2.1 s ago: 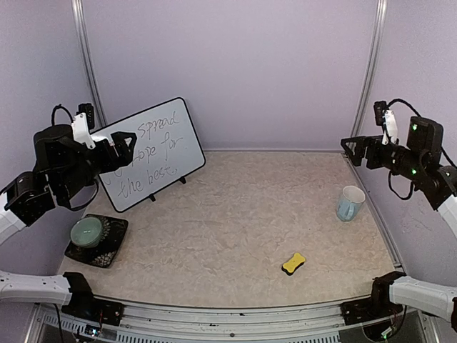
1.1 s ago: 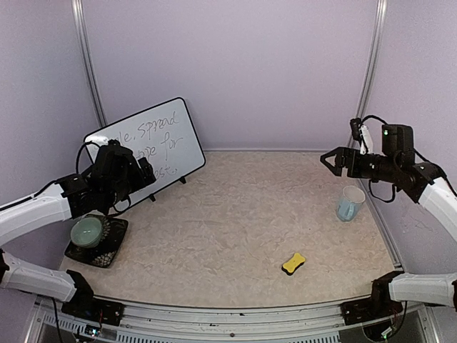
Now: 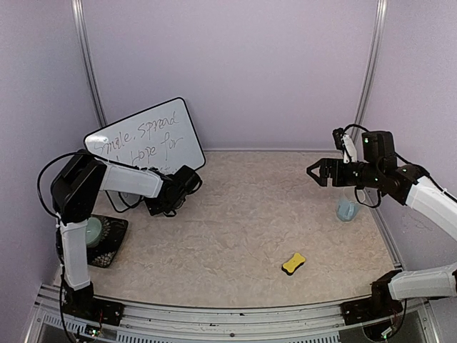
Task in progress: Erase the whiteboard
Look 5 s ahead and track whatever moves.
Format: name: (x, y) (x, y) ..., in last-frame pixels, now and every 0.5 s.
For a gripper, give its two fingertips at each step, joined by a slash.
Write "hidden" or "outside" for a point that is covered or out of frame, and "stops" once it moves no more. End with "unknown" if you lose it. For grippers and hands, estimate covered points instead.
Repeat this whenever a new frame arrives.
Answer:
whiteboard with handwriting: (147, 152) (147, 152) (147, 152) (147, 152) (148, 153) (160, 159) (183, 166) (191, 171) stops
robot's left gripper: (150, 204)/(170, 195) (145, 206)/(162, 197) (148, 203)/(160, 195) (148, 201)/(157, 195) (151, 200)/(155, 197) (166, 207)/(169, 206) (184, 221)/(188, 219) (184, 233)/(201, 229) (169, 229)/(201, 221) (127, 211)/(156, 196) (109, 214)/(135, 199)
robot's right gripper: (307, 170)/(329, 171) (307, 170)/(329, 170) (307, 170)/(329, 170) (307, 171)/(329, 171) (307, 171)/(329, 171) (309, 177)/(331, 176) (305, 207)/(327, 203) (289, 205)/(311, 192) (306, 246)/(305, 212) (302, 271)/(293, 245) (299, 275)/(288, 250)

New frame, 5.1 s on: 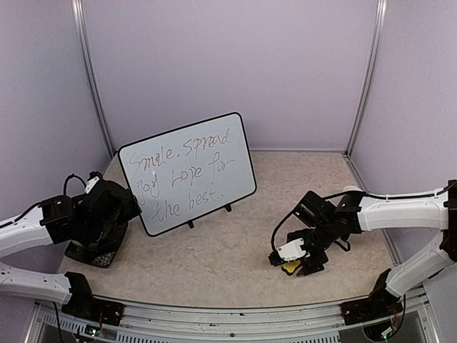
yellow sponge eraser: (293, 264) (293, 264) (293, 264) (293, 264) (291, 264) (286, 247) (276, 213) (265, 186) (255, 173) (245, 170) (239, 177)
robot's left gripper: (108, 213)/(135, 198) (107, 214)/(133, 199) (106, 215)/(131, 199) (105, 215)/(130, 200) (104, 216)/(129, 201) (103, 216)/(127, 200) (101, 212)/(126, 196) (92, 200)/(117, 183) (91, 180)/(113, 162) (105, 152)/(123, 141) (120, 147)/(131, 141)
robot's right gripper: (298, 275)/(288, 251) (296, 272)/(288, 252) (295, 272)/(289, 255) (295, 273)/(289, 259) (293, 270)/(290, 262) (289, 259)/(287, 251) (279, 219)/(281, 211) (267, 192)/(271, 186) (254, 176)/(259, 171) (244, 173)/(248, 168) (240, 180)/(243, 175)

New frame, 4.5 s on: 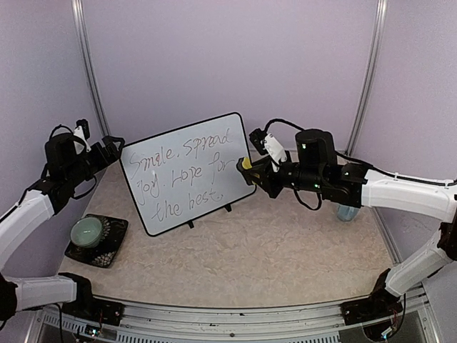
whiteboard with handwriting: (191, 171) (191, 173) (192, 174) (194, 176) (198, 180) (200, 182) (206, 187) (208, 190) stops
yellow sponge eraser: (246, 170) (239, 177) (232, 184) (225, 186) (221, 184) (223, 185) (225, 185) (223, 186) (212, 187) (191, 190) (179, 193)
robot's left gripper: (104, 153)/(122, 141) (119, 147)/(131, 141) (125, 150)/(129, 148) (135, 158)/(138, 156) (147, 171)/(148, 170) (152, 176)/(153, 176) (157, 185)/(158, 185) (159, 189)/(165, 187) (145, 166)/(160, 159) (135, 155)/(156, 146) (137, 174)/(151, 164)
robot's right gripper: (245, 173)/(249, 168) (240, 179)/(243, 174) (234, 190)/(236, 184) (226, 191)/(228, 185) (220, 187)/(222, 182) (223, 186)/(225, 181) (225, 188)/(227, 183) (225, 188)/(227, 183) (213, 186)/(216, 181) (193, 192)/(197, 186) (178, 196)/(183, 190)

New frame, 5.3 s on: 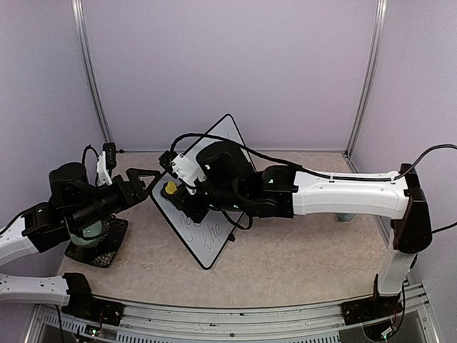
yellow sponge eraser: (174, 195) (177, 197) (180, 200) (176, 190) (171, 186) (170, 189) (170, 192) (173, 197) (180, 208) (176, 204) (179, 211)
robot's left gripper: (144, 183)/(159, 173) (143, 188)/(156, 179) (149, 186)/(155, 182) (154, 185)/(158, 182) (156, 186)/(158, 184) stops
robot's right gripper: (172, 198)/(177, 192) (176, 199)/(181, 193) (181, 204)/(186, 199) (174, 188)/(179, 183) (170, 189)/(175, 184) (174, 205)/(179, 200) (169, 195)/(174, 190) (172, 199)/(177, 193) (181, 211)/(186, 206) (170, 200)/(175, 194) (175, 210)/(179, 204)

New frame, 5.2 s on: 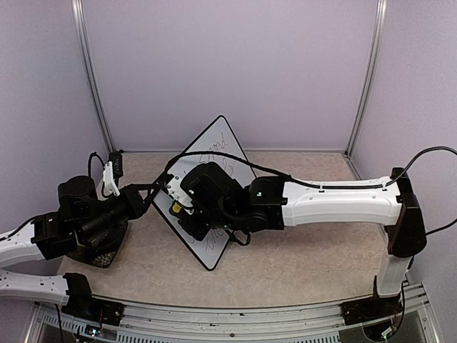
yellow sponge eraser: (180, 214) (181, 220) (174, 217) (187, 232) (173, 207) (169, 204) (177, 198) (188, 201) (186, 198) (184, 196) (191, 213)
robot's right gripper: (180, 216)/(185, 210) (187, 224)/(191, 219) (174, 218)/(178, 212) (189, 233)/(193, 228) (174, 207)/(179, 201) (168, 204)/(173, 198) (180, 191)/(184, 186) (188, 203)/(192, 197) (194, 211)/(198, 205) (183, 195)/(187, 190) (193, 216)/(197, 211)

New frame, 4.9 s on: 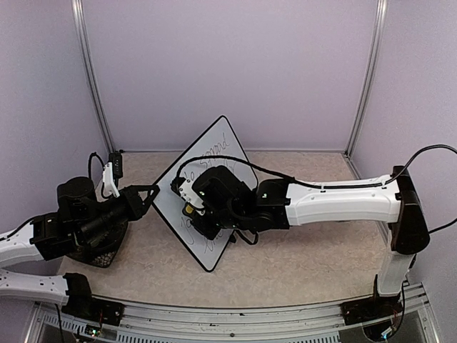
yellow sponge eraser: (192, 215) (181, 197) (178, 185) (191, 193) (188, 186) (186, 181) (194, 195) (193, 190) (187, 173) (204, 194) (206, 192)
robot's left gripper: (156, 188)/(157, 188) (156, 188)/(157, 188) (156, 188)/(157, 188) (156, 188)/(157, 188) (155, 188)/(156, 187) (154, 189)/(155, 189) (155, 190)/(156, 189) (155, 189)/(156, 189) (155, 189)/(156, 189) (158, 187)/(163, 185) (157, 164)/(169, 157)
robot's right gripper: (193, 216)/(197, 211) (183, 196)/(187, 191) (179, 186)/(183, 181) (196, 201)/(200, 196) (184, 182)/(188, 177) (182, 181)/(186, 177) (197, 205)/(201, 201) (191, 187)/(195, 183) (186, 174)/(190, 170) (204, 198)/(208, 194) (207, 195)/(211, 191)

